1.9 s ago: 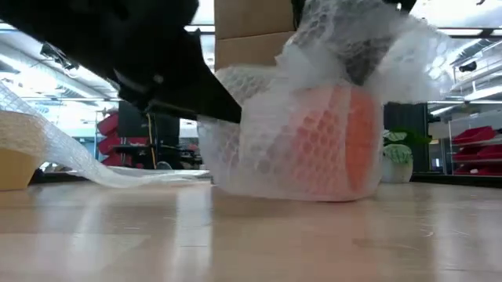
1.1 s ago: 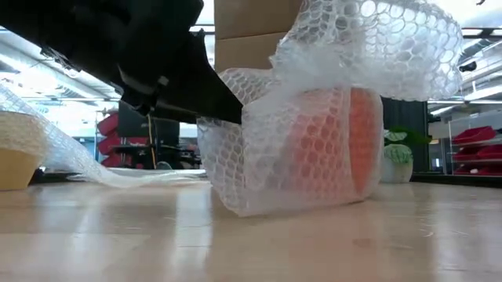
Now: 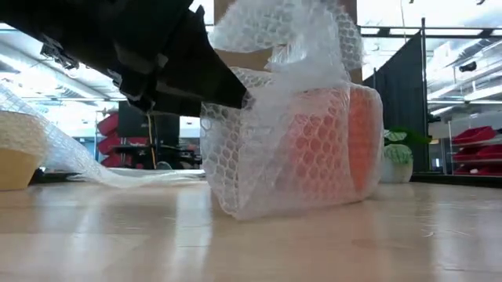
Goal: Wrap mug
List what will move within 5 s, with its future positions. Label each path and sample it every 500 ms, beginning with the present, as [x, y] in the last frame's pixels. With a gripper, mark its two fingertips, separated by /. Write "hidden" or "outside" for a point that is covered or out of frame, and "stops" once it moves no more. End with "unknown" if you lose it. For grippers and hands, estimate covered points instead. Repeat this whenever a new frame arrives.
orange mug: [329, 143] [330, 143] [331, 143] [332, 143] [330, 143] [329, 142] [341, 143] [345, 145] [347, 145] [349, 146] [352, 146]
small bubble wrap sheet: [292, 115] [287, 111] [286, 109] [295, 116] [301, 131] [304, 132] [317, 126] [342, 116] [352, 112] [347, 111] [345, 116]
left gripper: [253, 100]/[234, 119] outside outside [295, 41]/[267, 55] [273, 99]/[240, 115] [298, 117]/[259, 129] [313, 119]/[270, 131] [330, 111]/[289, 133] outside [376, 35]/[345, 49] [359, 41]/[329, 56]
right gripper: outside outside [242, 74]/[251, 79] [258, 37]/[274, 43] [333, 43]/[353, 52] [337, 65]/[359, 73] [346, 60]/[366, 65] [347, 63]/[369, 67] [347, 69]/[371, 73] [349, 70]/[373, 76] [356, 76]/[378, 82]

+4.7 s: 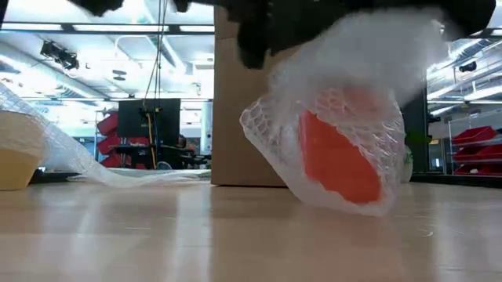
small bubble wrap sheet: [345, 110] [345, 120] [340, 124] [328, 116] [330, 125] [322, 128] [318, 120] stops
left gripper: [376, 35]/[345, 49] [347, 45]/[318, 61] [322, 57]/[296, 74] [286, 30]/[275, 44] [330, 60]/[298, 73] [332, 72]/[296, 85] outside outside [171, 0]/[158, 6] stops
right gripper: [349, 70]/[373, 77] [361, 79]/[382, 86] [367, 85]/[387, 91] [365, 86]/[384, 92] [363, 85]/[383, 91] [361, 82]/[379, 88] [363, 80]/[379, 86] [349, 43]/[367, 47] [337, 20]/[357, 20] [361, 20]/[392, 45] [357, 27]/[384, 47]

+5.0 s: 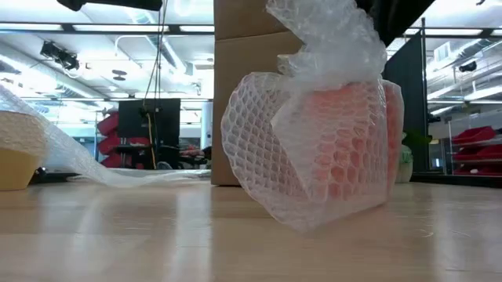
orange mug: [351, 143] [351, 143] [351, 143] [351, 143] [351, 142] [352, 142] [329, 143] [311, 61] hidden hidden hidden
small bubble wrap sheet: [316, 122] [316, 122] [316, 122] [317, 121] [322, 118] [331, 114] [290, 123] [273, 57] hidden hidden [369, 12]
left gripper: [173, 0]/[160, 7] [173, 0]/[160, 9] [176, 4]/[164, 16] [185, 15]/[174, 34] [193, 24]/[181, 43] [199, 31]/[186, 48] [203, 39]/[189, 52] [191, 21]/[179, 36] [151, 23]/[144, 34] [123, 33]/[119, 40] [166, 52]/[162, 57]
right gripper: [357, 27]/[384, 47] [357, 27]/[379, 42] [357, 29]/[376, 40] [357, 34]/[375, 42] [361, 44]/[389, 56] [367, 58]/[411, 77] [343, 97]/[371, 127] [305, 27]/[327, 42] outside outside outside

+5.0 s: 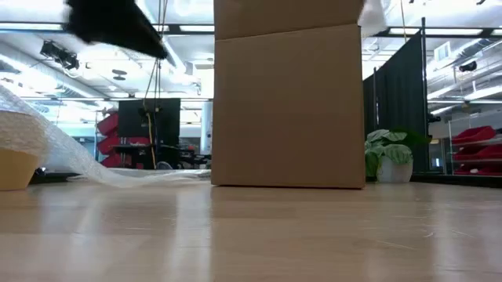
cardboard box: [288, 96] [304, 95] [320, 95] [325, 95] [317, 96] [334, 95] stops
left gripper: [166, 52]/[162, 57] [177, 50]/[174, 60] [188, 47]/[186, 64] [190, 49]/[188, 67] [187, 50]/[186, 69] [186, 52]/[184, 70] [183, 38]/[185, 62] [160, 0]/[155, 6] [157, 20]/[155, 32] [153, 40]/[154, 58] [151, 58]/[154, 80]

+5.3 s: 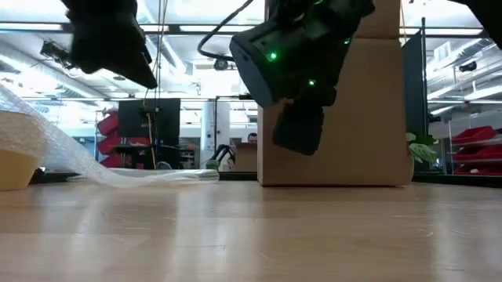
large bubble wrap sheet: [67, 150] [67, 150] [67, 153] [73, 159] [83, 168] [93, 176] [135, 211] [212, 215] [234, 216] stops
left gripper: [151, 63]/[155, 86] [157, 137]/[152, 143] [124, 169]/[88, 184] [154, 151]/[126, 167] [208, 114]/[198, 135] [159, 164]/[151, 190] [192, 118]/[174, 167] [185, 130]/[185, 154] [212, 114]/[193, 120] [227, 136]/[212, 143] [220, 153]/[218, 167]
right gripper: [278, 141]/[310, 152] [311, 77]/[369, 103] [322, 71]/[366, 66] [323, 96]/[349, 96] [318, 121]/[322, 125] [235, 146]/[242, 149] [220, 164]/[227, 167] [312, 192]/[318, 193] [323, 168]/[332, 170] [310, 178]/[319, 182] [321, 206]/[330, 210]

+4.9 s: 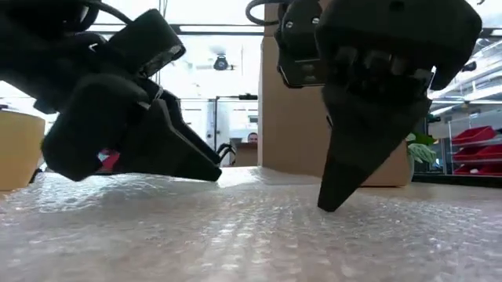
large bubble wrap sheet: [234, 216] [234, 216] [234, 216] [232, 214] [213, 194] [239, 160] [247, 146] stops
left gripper: [220, 161]/[218, 177] [223, 120]/[220, 125] [209, 172]/[203, 185] [204, 180]/[199, 191] [179, 99]/[175, 104] [150, 76]/[147, 79] [149, 60]/[141, 69] [137, 43]/[107, 38] [80, 53]/[54, 41] [53, 44]/[29, 43] [39, 31]/[16, 43]
right gripper: [321, 206]/[330, 210] [321, 207]/[331, 211] [319, 207]/[330, 211] [319, 207]/[330, 211] [341, 207]/[358, 210] [408, 198]/[428, 201] [430, 197]/[449, 199] [457, 184]/[476, 187] [463, 177]/[482, 181] [400, 165]/[422, 168] [337, 153]/[361, 157]

